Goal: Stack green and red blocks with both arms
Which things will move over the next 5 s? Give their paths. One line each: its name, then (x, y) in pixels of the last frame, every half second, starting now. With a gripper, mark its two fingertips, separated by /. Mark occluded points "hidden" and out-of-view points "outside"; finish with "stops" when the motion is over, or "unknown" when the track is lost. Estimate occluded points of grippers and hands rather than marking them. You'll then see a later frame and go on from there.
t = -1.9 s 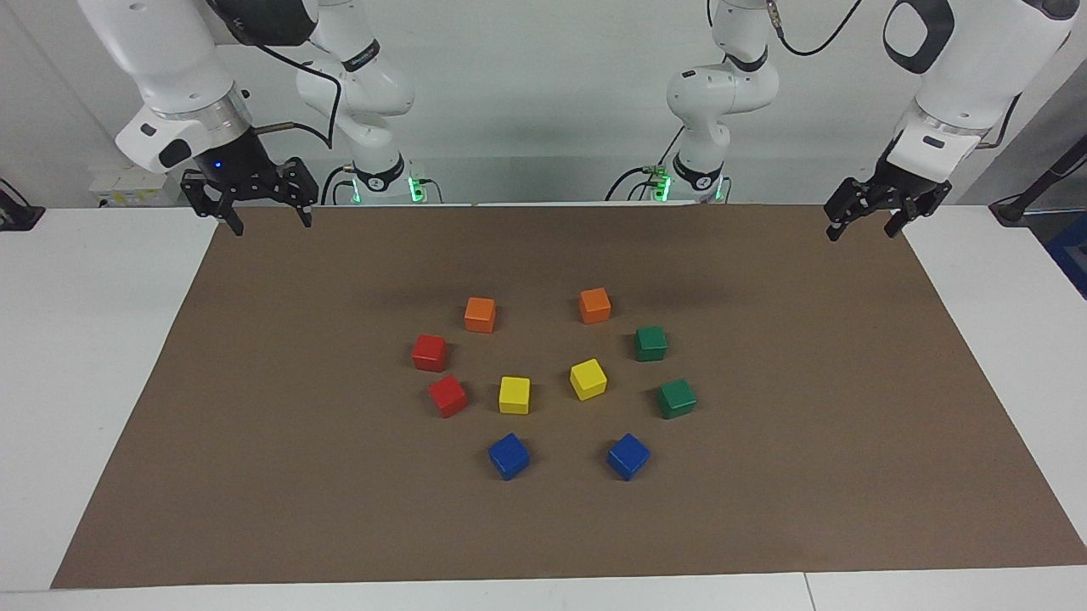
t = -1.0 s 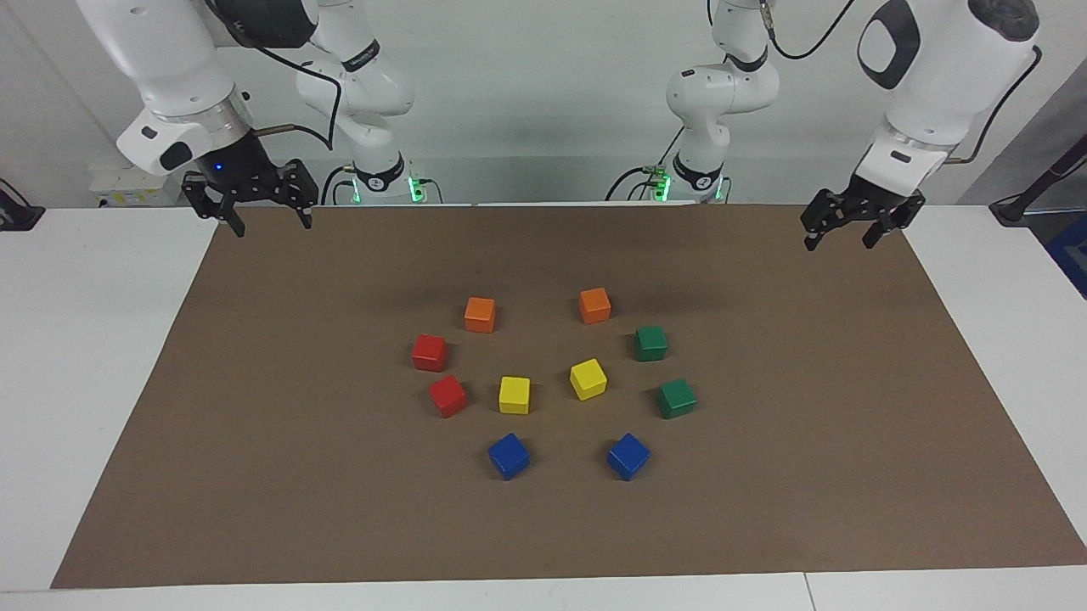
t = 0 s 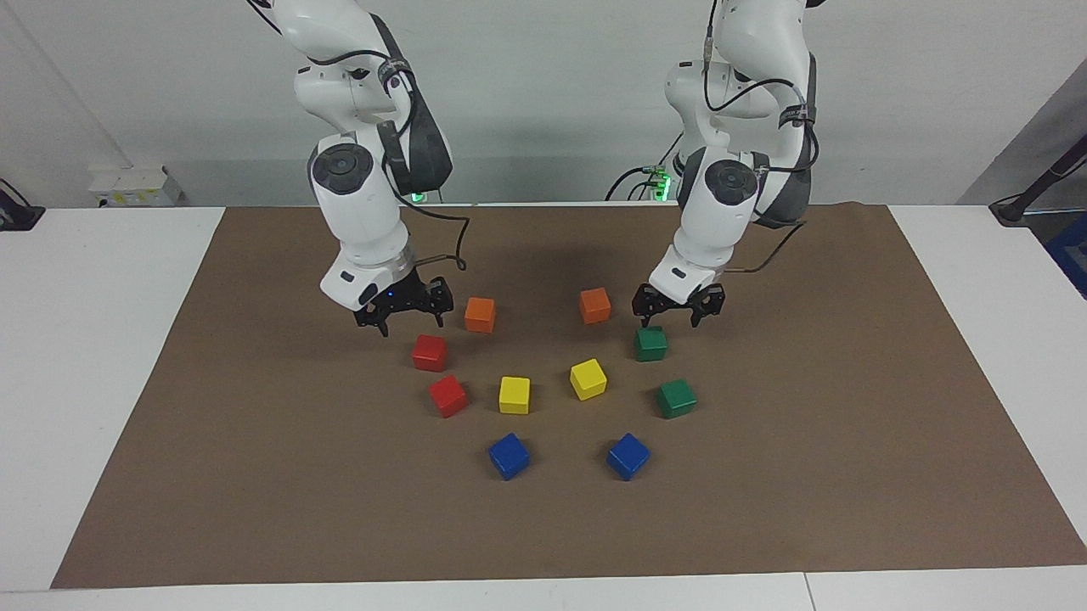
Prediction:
red block: (430, 353) (430, 353) (430, 353) (429, 353) (422, 353) (343, 361) (284, 375) (290, 381) stops
green block: (650, 343) (650, 343) (648, 344) (667, 349) (790, 336) (859, 330) (854, 337) stops
robot's left gripper: (648, 325)/(694, 325) (625, 339)/(669, 337) (628, 346)/(660, 344) (650, 352)/(675, 349) (769, 339)/(794, 336) (843, 329)/(867, 328) (838, 340)/(861, 339) (836, 342)/(860, 341) (838, 340)/(881, 338) (793, 348)/(840, 342) (698, 371)/(744, 361)
robot's right gripper: (387, 333)/(438, 324) (394, 338)/(443, 332) (408, 337)/(454, 333) (403, 339)/(449, 339) (408, 352)/(450, 352) (329, 361)/(361, 360) (254, 383)/(284, 378) (277, 382)/(306, 377) (281, 379)/(309, 374) (280, 382)/(311, 376) (253, 363)/(306, 356)

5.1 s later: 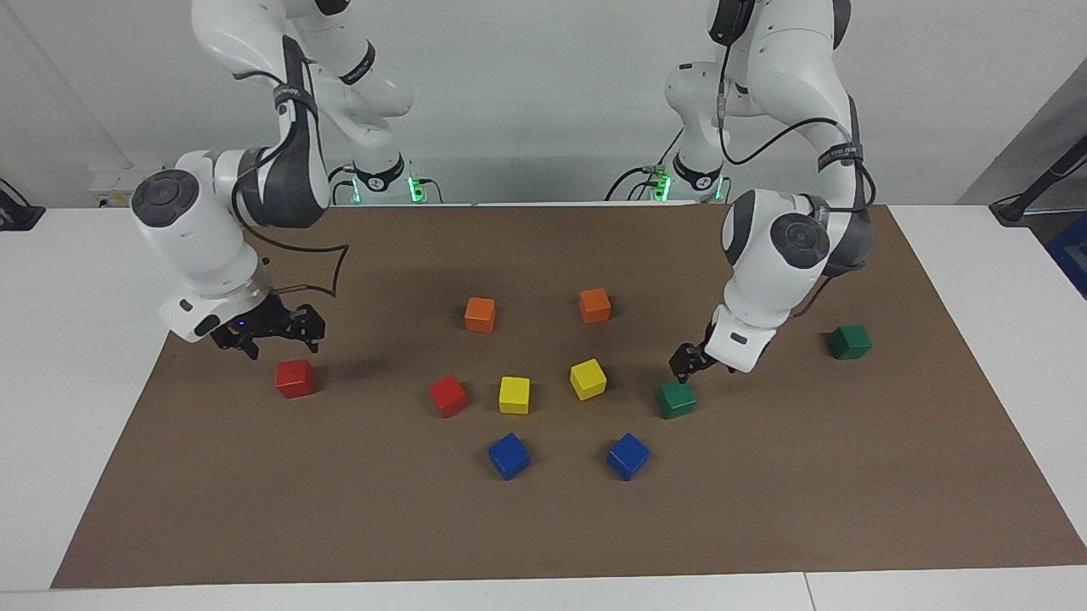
red block: (448, 395) (448, 395) (448, 395) (448, 395) (448, 395) (448, 395) (448, 395) (445, 394) (338, 372) (278, 360) (279, 360)
green block: (676, 399) (676, 399) (676, 399) (706, 389) (773, 366) (847, 342) (882, 329) (875, 330) stops
robot's left gripper: (687, 378)/(733, 368) (667, 410)/(711, 398) (659, 411)/(696, 401) (666, 407)/(691, 400) (779, 369)/(807, 365) (863, 334)/(891, 335) (862, 333)/(888, 335) (856, 336)/(883, 337) (856, 337)/(883, 339) (848, 334)/(894, 336) (872, 324)/(923, 329)
robot's right gripper: (256, 357)/(311, 351) (391, 356)/(446, 353) (420, 391)/(473, 379) (424, 401)/(470, 375) (416, 403)/(460, 376) (424, 406)/(466, 379) (430, 409)/(471, 383) (439, 405)/(463, 390) (317, 376)/(350, 372) (265, 363)/(296, 361) (272, 364)/(303, 361)

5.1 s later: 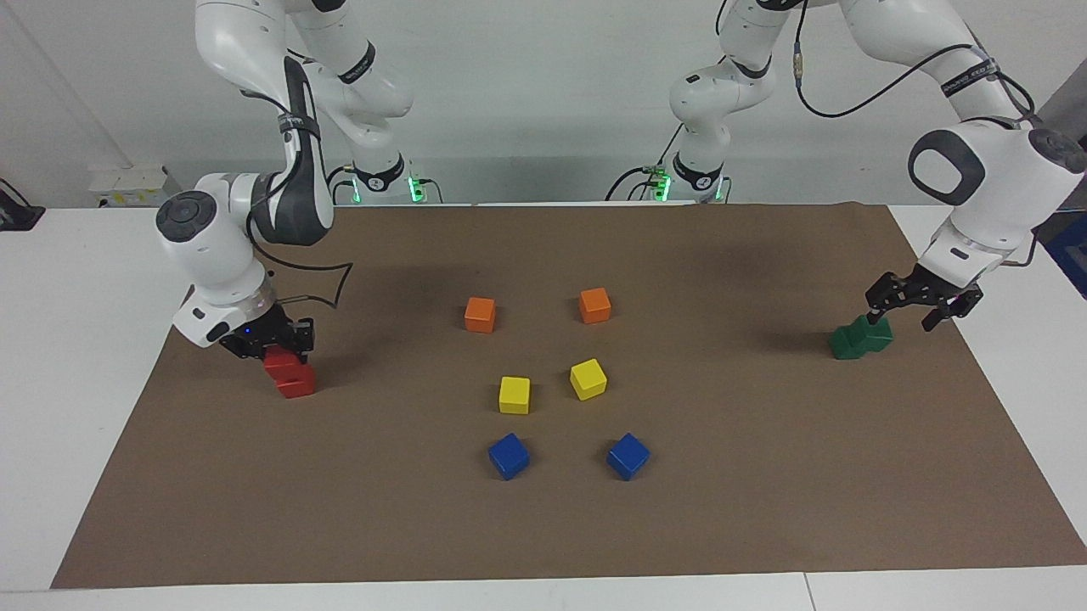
robot's left gripper: (876, 321)/(927, 326) (884, 290)/(936, 290) (876, 252)/(926, 247) (865, 226)/(918, 221) (846, 222)/(901, 219) stops
robot's right gripper: (272, 364)/(302, 361) (274, 365)/(304, 360) (272, 365)/(302, 360) (269, 363)/(299, 359) (270, 367)/(300, 362) (270, 368)/(300, 363) (273, 368)/(303, 363) (274, 368)/(304, 363) (268, 368)/(305, 362) (252, 366)/(305, 358) (253, 298)/(312, 293)

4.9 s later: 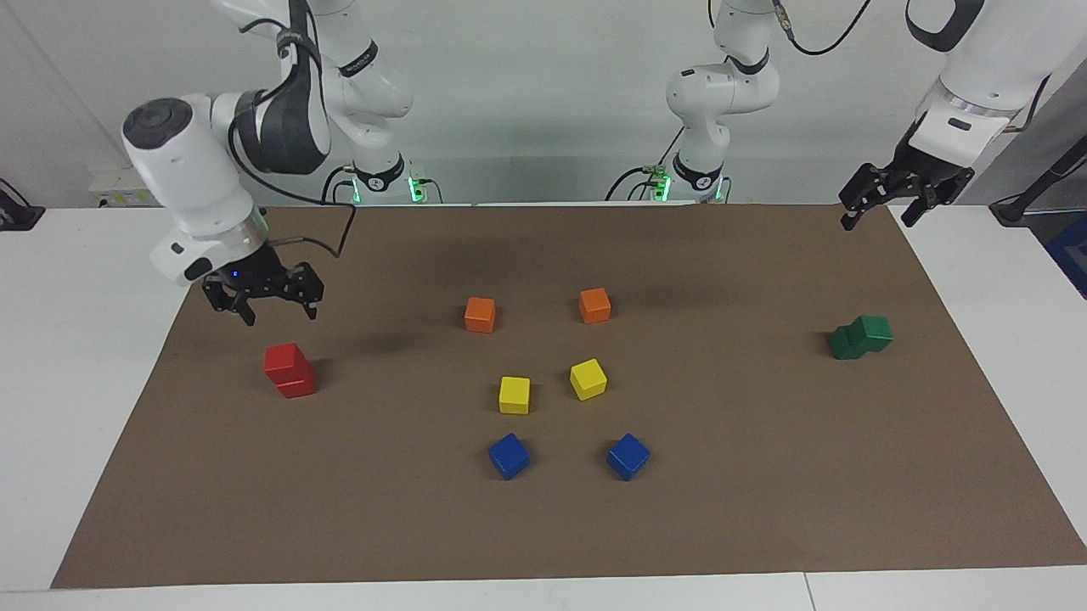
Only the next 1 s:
robot's right gripper: (254, 313)/(312, 308) (227, 230)/(291, 226) (224, 241)/(288, 237)

